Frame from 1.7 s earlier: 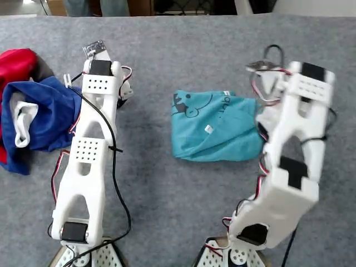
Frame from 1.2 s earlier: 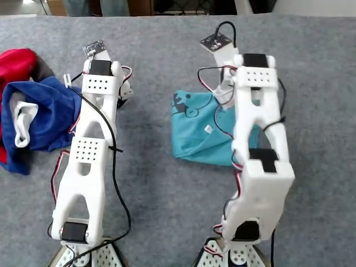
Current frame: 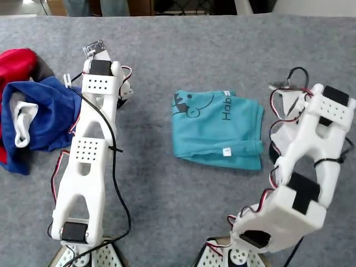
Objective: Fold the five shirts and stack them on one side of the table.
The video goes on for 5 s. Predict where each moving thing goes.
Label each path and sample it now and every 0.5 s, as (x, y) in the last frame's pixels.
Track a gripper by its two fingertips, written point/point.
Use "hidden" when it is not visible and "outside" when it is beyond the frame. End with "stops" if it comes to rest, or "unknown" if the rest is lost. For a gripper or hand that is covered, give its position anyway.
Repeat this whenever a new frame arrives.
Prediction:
teal printed shirt: (217, 129) (218, 130) (219, 132) (219, 133) (218, 133) (217, 132) (217, 132) (216, 132) (205, 125) stops
left gripper: (118, 108)/(112, 109) (118, 108)/(112, 109) (120, 107)/(114, 109) (175, 113)/(169, 112) (183, 112)/(177, 111) (175, 110)/(169, 109) (175, 102)/(169, 102) (183, 111)/(177, 111) (167, 106)/(161, 107) (158, 93)/(152, 94) (160, 97)/(154, 97)
right gripper: (273, 157)/(279, 159) (248, 148)/(255, 148) (254, 149)/(261, 149) (289, 139)/(296, 141) (293, 142)/(300, 144) (288, 148)/(296, 150) (286, 149)/(295, 151) (286, 149)/(295, 151) (286, 149)/(295, 151) (276, 114)/(284, 115) (258, 102)/(265, 102)

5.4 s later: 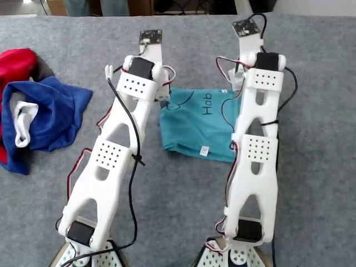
teal printed shirt: (204, 124) (204, 124) (204, 124) (204, 124) (204, 124) (204, 123) (203, 120) (203, 116) (201, 114) (197, 110) (197, 109)
left gripper: (162, 102)/(156, 102) (168, 104)/(162, 103) (155, 89)/(138, 92) (145, 89)/(121, 93) (139, 111)/(116, 113) (134, 129)/(112, 129) (134, 130)/(112, 130) (135, 131)/(113, 130) (135, 130)/(112, 130) (131, 128)/(109, 131) (125, 126)/(105, 131)
right gripper: (241, 97)/(248, 97) (270, 89)/(289, 92) (258, 121)/(280, 124) (244, 139)/(267, 142) (229, 135)/(249, 140) (216, 130)/(234, 135) (217, 118)/(230, 121) (217, 106)/(225, 108) (208, 98)/(215, 99) (198, 95)/(205, 95) (202, 96)/(218, 96)

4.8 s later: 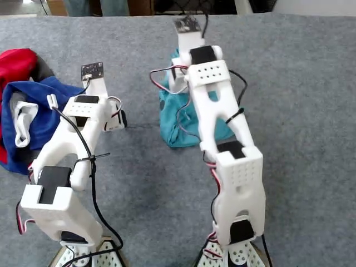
teal printed shirt: (193, 106) (203, 113) (206, 113) (208, 113) (208, 113) (206, 115) (207, 115) stops
left gripper: (125, 126)/(105, 131) (125, 126)/(105, 131) (125, 126)/(105, 131) (125, 126)/(105, 131) (125, 126)/(105, 131) (125, 126)/(105, 131) (139, 112)/(118, 117) (165, 105)/(145, 111) (173, 100)/(155, 105) (173, 98)/(156, 99) (176, 120)/(165, 119)
right gripper: (188, 92)/(195, 92) (217, 101)/(243, 102) (223, 109)/(250, 109) (227, 112)/(255, 114) (224, 109)/(254, 116) (221, 123)/(250, 132) (237, 106)/(265, 112) (239, 124)/(258, 127) (241, 128)/(258, 130) (250, 99)/(270, 101) (241, 91)/(256, 93)

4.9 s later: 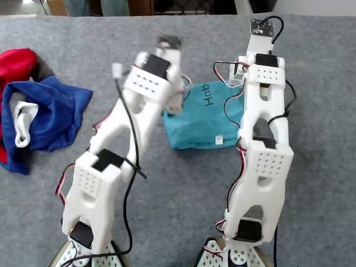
left gripper: (176, 115)/(165, 115) (172, 140)/(166, 139) (170, 121)/(162, 120) (150, 110)/(143, 110) (142, 98)/(137, 99) (156, 100)/(150, 101) (166, 108)/(160, 108) (154, 103)/(148, 103) (143, 101)/(137, 101) stops
right gripper: (242, 90)/(258, 92) (236, 96)/(249, 98) (245, 87)/(261, 90) (257, 96)/(277, 100) (248, 116)/(269, 118) (237, 127)/(257, 129) (239, 128)/(259, 131) (243, 128)/(265, 132) (231, 126)/(257, 130) (227, 127)/(256, 134) (231, 122)/(250, 127)

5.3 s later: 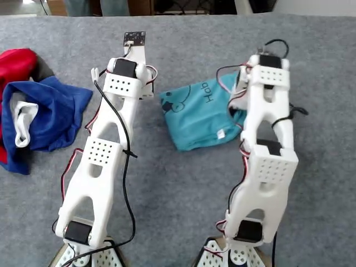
teal printed shirt: (207, 111) (249, 112) (269, 113) (273, 114) stops
left gripper: (143, 101)/(137, 101) (147, 99)/(137, 100) (149, 100)/(136, 101) (140, 93)/(123, 97) outside outside outside outside outside outside outside
right gripper: (236, 117)/(245, 118) (276, 117)/(283, 120) (294, 120)/(300, 123) (299, 120)/(311, 126) (299, 108)/(318, 117) (293, 92)/(320, 102) (287, 88)/(314, 97) (287, 87)/(315, 97) (270, 95)/(301, 101) (253, 102)/(287, 106) (253, 102)/(287, 106)

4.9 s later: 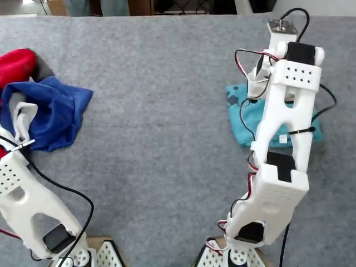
red shirt: (7, 87) (14, 81) (67, 99) (120, 116) (132, 131) (120, 142) (120, 146) (118, 150) (112, 153) (116, 156) (121, 157)
left gripper: outside (11, 67)/(6, 71) (60, 71)/(53, 70) (109, 76)/(100, 69) (118, 98)/(101, 95) (101, 131)/(77, 134) (93, 157)/(75, 156) (84, 172)/(68, 168) (70, 170)/(54, 167) (75, 163)/(56, 161) (86, 161)/(66, 157)
right gripper: (253, 102)/(287, 106) (253, 102)/(287, 106) (260, 99)/(294, 104) (267, 95)/(300, 102) (263, 93)/(297, 99) (245, 99)/(277, 101) (195, 131)/(219, 125) (164, 153)/(181, 143) (162, 159)/(172, 152) (179, 103)/(189, 101) (181, 104)/(192, 101)

